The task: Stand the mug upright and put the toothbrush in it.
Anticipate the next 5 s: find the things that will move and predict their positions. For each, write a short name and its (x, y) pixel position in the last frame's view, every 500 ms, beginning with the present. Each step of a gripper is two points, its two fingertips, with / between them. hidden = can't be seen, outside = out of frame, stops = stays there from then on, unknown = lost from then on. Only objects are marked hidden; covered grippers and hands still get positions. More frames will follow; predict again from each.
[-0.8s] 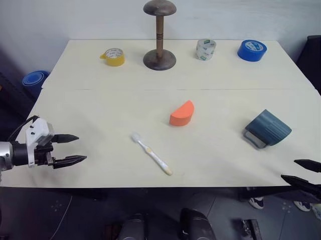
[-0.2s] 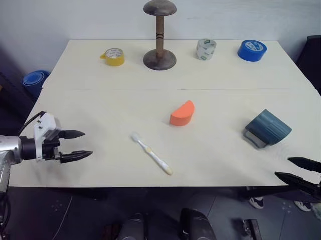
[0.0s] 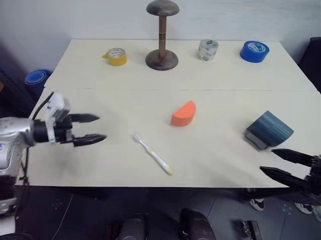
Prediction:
orange half-round block: (183, 113) (183, 113) (187, 114) (179, 103) (86, 109) (50, 123) (39, 130) hidden hidden hidden (33, 136)
dark teal mug: (268, 129) (268, 129) (268, 129) (268, 129) (268, 129) (268, 129) (268, 129) (265, 128) (266, 125) (246, 121) (177, 106)
left gripper: (100, 118)/(107, 136) (157, 109)/(165, 125) (181, 109)/(188, 123) (174, 100)/(179, 108) (77, 110)/(86, 115) (51, 130)/(60, 128) (71, 121)/(79, 135) (126, 124)/(125, 154) (153, 127)/(148, 158) (147, 125)/(146, 154) (125, 113)/(129, 139)
right gripper: (271, 151)/(259, 167) (236, 146)/(223, 166) (232, 142)/(216, 162) (238, 137)/(221, 155) (225, 128)/(212, 146) (218, 127)/(207, 146) (231, 130)/(217, 146) (246, 131)/(234, 142) (247, 130)/(239, 140) (232, 125)/(228, 127) (164, 107)/(161, 111)

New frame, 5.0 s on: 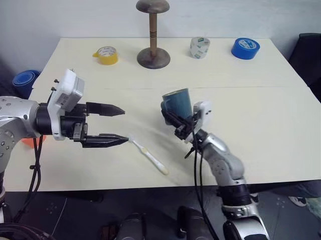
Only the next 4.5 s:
orange half-round block: (33, 136) (30, 138) (28, 139) (26, 140) (24, 141) (22, 143) hidden (22, 143) (18, 144) (15, 146)
dark teal mug: (177, 106) (178, 109) (180, 111) (179, 111) (177, 111) (176, 110) (176, 110) (176, 110) (173, 110) (171, 110)
white and yellow toothbrush: (147, 155) (147, 155) (147, 155) (146, 155) (144, 155) (142, 155) (144, 151) (155, 121) (166, 82) (170, 65)
left gripper: (125, 113)/(129, 139) (127, 113)/(130, 139) (128, 113)/(130, 138) (112, 125)/(115, 150) (96, 130)/(96, 158) (79, 134)/(78, 166) (85, 134)/(83, 165) (91, 126)/(90, 156) (99, 117)/(99, 145) (103, 113)/(104, 140)
right gripper: (164, 107)/(161, 111) (172, 118)/(164, 126) (179, 128)/(166, 140) (178, 139)/(165, 156) (164, 144)/(152, 162) (150, 148)/(138, 167) (150, 151)/(145, 157) (160, 126)/(157, 130) (170, 91)/(166, 94) (173, 74)/(168, 77)

